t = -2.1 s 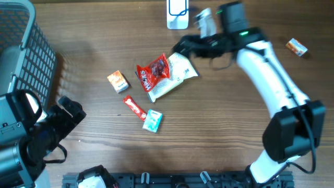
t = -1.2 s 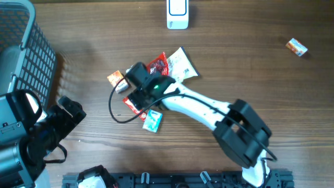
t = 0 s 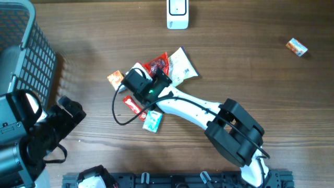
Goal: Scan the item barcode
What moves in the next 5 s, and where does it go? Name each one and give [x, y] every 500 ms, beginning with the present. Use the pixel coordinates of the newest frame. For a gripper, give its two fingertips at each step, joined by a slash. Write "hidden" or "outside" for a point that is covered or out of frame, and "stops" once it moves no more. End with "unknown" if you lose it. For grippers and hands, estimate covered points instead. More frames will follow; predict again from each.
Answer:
small teal tissue pack: [152, 121] [152, 121] [152, 121] [163, 119] [171, 118] [172, 117] hidden hidden [169, 111] [171, 111] [176, 112]
robot's right gripper: [146, 91]/[162, 76] [130, 100]/[153, 90] [139, 122]/[162, 120] [151, 124]/[161, 123] [169, 114]/[173, 113] [165, 117]/[171, 115] [161, 127]/[172, 120] [171, 119]/[171, 119] [160, 113]/[161, 112] [177, 113]/[177, 113] [190, 114]/[198, 119]

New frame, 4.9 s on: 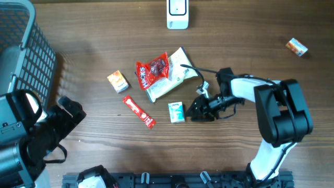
small teal tissue pack: [176, 112] [176, 112] [176, 112] [178, 102] [181, 86] [184, 70] [187, 61] [189, 59] [190, 57] [191, 55] [200, 32]
robot's right gripper: [187, 115]/[192, 120] [193, 103]/[210, 107] [179, 114]/[188, 115] [180, 115]/[182, 115] [178, 106]/[178, 106] [187, 70]/[187, 70] [195, 65]/[194, 65] [195, 63]/[195, 64] [195, 62]/[195, 62] [196, 61]/[195, 61] [203, 32]/[203, 32]

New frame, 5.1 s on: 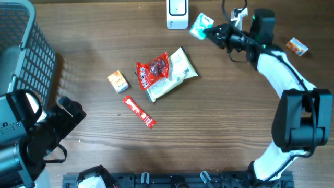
small teal tissue pack: [201, 26] hidden hidden hidden hidden [284, 22] hidden hidden [320, 66] stops
small orange tissue pack: [297, 47] [297, 47] [297, 47] [297, 47] [297, 47] [297, 47] hidden hidden [304, 54] stops
robot's right gripper: [205, 32]/[205, 32] outside outside [181, 4]/[181, 3] outside [287, 27]/[287, 27] [311, 52]/[311, 53] [300, 48]/[325, 55] [271, 10]/[294, 21] [157, 55]/[180, 53] [131, 89]/[150, 72]

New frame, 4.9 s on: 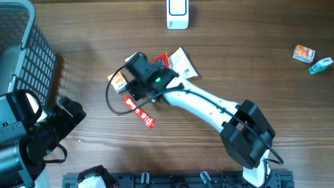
red candy bag: [153, 71] [157, 66] [160, 62] [160, 64] [162, 63] [161, 59] [158, 53] [158, 49] stops
robot's right gripper: [133, 87]/[153, 72] [138, 89]/[155, 73] [153, 75]/[153, 75] [153, 61]/[154, 61] [162, 55]/[170, 52] [169, 57]/[187, 57] [161, 63]/[175, 63] [147, 67]/[154, 66] [181, 57]/[196, 60] [177, 82]/[188, 91] [175, 77]/[184, 92]

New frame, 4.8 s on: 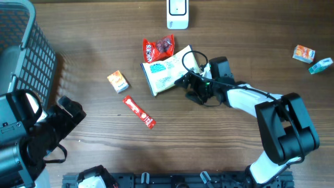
large white pouch: [170, 71] [170, 71] [167, 64] [167, 61] [180, 85] [179, 91] [174, 96] [170, 103] [166, 102] [166, 100] [166, 97]
red candy bag: [158, 49] [158, 49] [155, 43] [152, 40] stops
robot's left gripper: [55, 130]/[79, 106] [55, 130]/[79, 106] [55, 130]/[79, 106] [55, 130]/[79, 106] [55, 130]/[79, 106] [72, 119]/[93, 97] [114, 112]/[133, 101] [134, 108]/[152, 98] [157, 102]/[163, 98] [163, 99]/[163, 99] [162, 93]/[162, 93]
robot's right gripper: [175, 82]/[186, 94] [170, 74]/[179, 89] [166, 62]/[172, 76] [170, 71]/[171, 71] [191, 91]/[192, 91] [189, 97]/[189, 97] [185, 105]/[185, 105] [179, 107]/[179, 107] [176, 106]/[177, 106] [173, 104]/[180, 107] [171, 96]/[177, 100]

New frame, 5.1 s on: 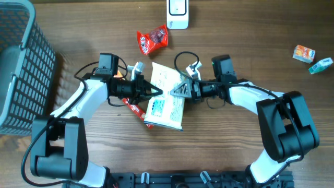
large white pouch: [166, 96] [166, 93] [165, 89] [164, 86] [175, 74] [187, 62] [193, 52] [193, 43] [192, 33] [192, 20] [192, 9]
robot's left gripper: [161, 93]/[161, 93] [159, 89]/[159, 89] [159, 85]/[159, 85] [158, 84]/[158, 84] [155, 89]/[161, 78] [129, 97]/[143, 80] [105, 98]/[123, 82] [100, 100]/[119, 83] stops
robot's right gripper: [171, 93]/[176, 97] [171, 88]/[173, 93] [171, 89]/[174, 95] [171, 86]/[172, 90] [168, 86]/[168, 87] [186, 85]/[187, 85] [192, 55]/[193, 55] [184, 51]/[185, 50] [202, 31]/[203, 31] outside [196, 10]/[196, 10]

